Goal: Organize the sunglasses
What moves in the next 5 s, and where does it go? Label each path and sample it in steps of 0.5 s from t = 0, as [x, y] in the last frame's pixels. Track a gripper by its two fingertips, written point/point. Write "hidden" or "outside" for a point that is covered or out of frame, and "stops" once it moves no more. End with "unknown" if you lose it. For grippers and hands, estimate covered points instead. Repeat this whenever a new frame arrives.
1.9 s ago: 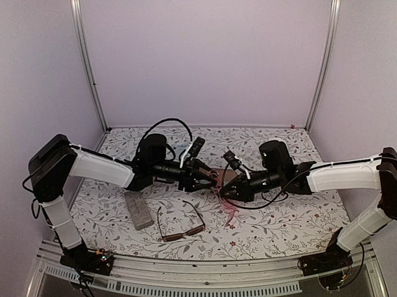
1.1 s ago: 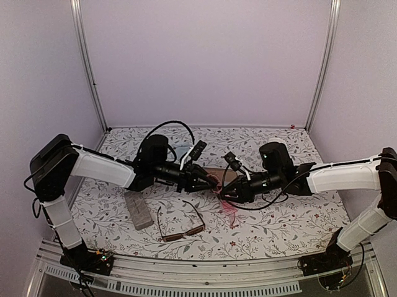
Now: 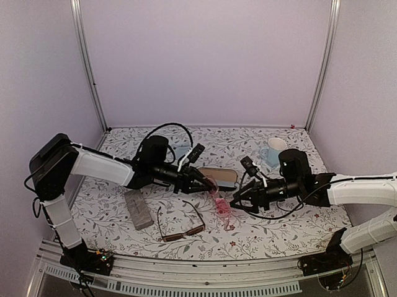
pink sunglasses: [219, 198] [219, 186] [219, 185] [222, 187] [222, 189] [222, 192] [222, 187] [221, 181] [218, 179] [217, 179] [215, 177]
robot's left gripper: [212, 186]/[211, 187] [210, 172]/[210, 173] [211, 171]/[211, 172] [215, 175]/[214, 177] [215, 175]/[215, 177] [212, 171]/[211, 174] [200, 170]/[201, 173] [209, 172]/[210, 175] [216, 173]/[218, 175] stops
robot's right gripper: [231, 205]/[234, 197] [234, 218]/[239, 209] [227, 212]/[230, 204] [220, 205]/[223, 198] [219, 201]/[220, 197] [223, 202]/[223, 200] [224, 195]/[224, 194] [221, 188]/[221, 188] [217, 188]/[217, 188] [217, 187]/[217, 186] [217, 187]/[220, 187]

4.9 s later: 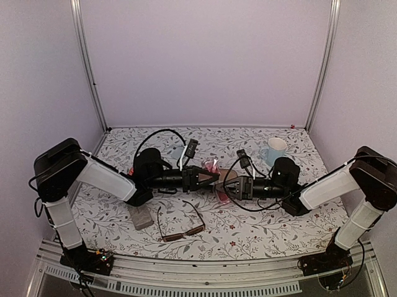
pink sunglasses: [217, 179] [209, 166] [208, 164] [207, 162] [207, 161] [208, 163] hidden hidden hidden hidden hidden
black glasses case with tan lining: [216, 179] [217, 179] [217, 179] [218, 179] [218, 179] [219, 179] [219, 179] [222, 176] [228, 181] [231, 185] [231, 188]
robot's left gripper: [217, 176]/[218, 177] [208, 159]/[210, 160] [197, 153]/[200, 155] [201, 154]/[204, 157] [208, 161]/[211, 165] [208, 162]/[211, 166] [207, 162]/[210, 166] [207, 160]/[210, 164] [207, 160]/[210, 164] [205, 163]/[208, 168] [205, 164]/[207, 169]
robot's right gripper: [216, 188]/[218, 188] [230, 166]/[241, 169] [232, 183]/[243, 184] [233, 188]/[242, 189] [233, 187]/[244, 188] [231, 181]/[239, 182] [231, 179]/[233, 180] [235, 177]/[237, 177] [243, 179]/[245, 178] [245, 183]/[248, 181] [242, 188]/[247, 184]

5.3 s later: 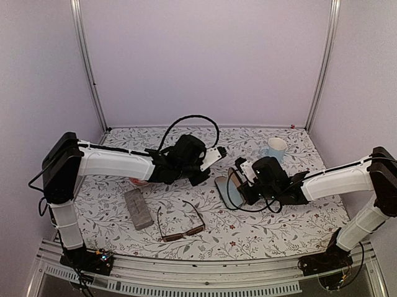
pink sunglasses: hidden hidden hidden [221, 190] [226, 194] [227, 194] [226, 194] stops
robot's left gripper: [206, 165]/[208, 169] [209, 166]/[211, 171] [215, 174]/[216, 180] [225, 183]/[225, 190] [228, 191]/[227, 197] [230, 193]/[227, 202] [229, 192]/[226, 203] [227, 192]/[224, 202] [226, 192]/[224, 197] [220, 188]/[219, 194] [212, 172]/[213, 185]
robot's right gripper: [238, 189]/[244, 185] [237, 189]/[244, 185] [237, 186]/[244, 184] [237, 185]/[244, 183] [236, 185]/[243, 184] [236, 185]/[243, 184] [236, 185]/[243, 184] [236, 185]/[243, 184] [236, 185]/[243, 184] [237, 185]/[242, 184] [235, 181]/[240, 180]

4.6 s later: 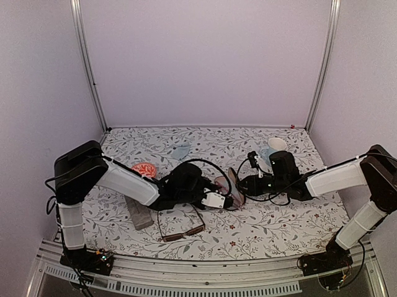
robot's left gripper: [220, 187]/[218, 194] [211, 171]/[212, 184] [210, 157]/[215, 170] [207, 174]/[218, 178] [207, 184]/[219, 182] [210, 187]/[220, 184] [214, 186]/[220, 184] [213, 185]/[219, 184] [212, 188]/[222, 187] [217, 177]/[226, 188] [215, 178]/[221, 192]

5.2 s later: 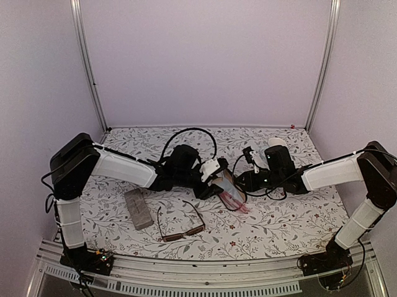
robot's left gripper: [216, 178]/[222, 191] [215, 182]/[220, 194] [213, 180]/[218, 191] [206, 176]/[213, 187] [220, 184]/[231, 198] [228, 195]/[243, 214] [228, 190]/[245, 209] [232, 191]/[249, 211] [231, 189]/[249, 208] [225, 190]/[242, 209] [220, 187]/[237, 205]

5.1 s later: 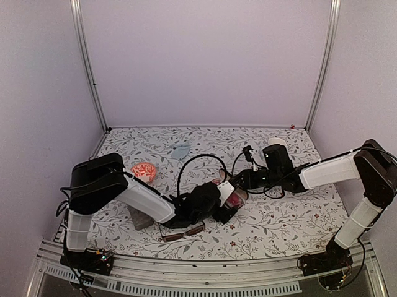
robot's left gripper: [220, 187]/[236, 205] [219, 188]/[236, 207] [212, 181]/[231, 199] [203, 182]/[215, 184] [210, 189]/[218, 190] [214, 189]/[221, 190] [213, 190]/[222, 192] [213, 198]/[223, 201] [219, 200]/[230, 204] stops

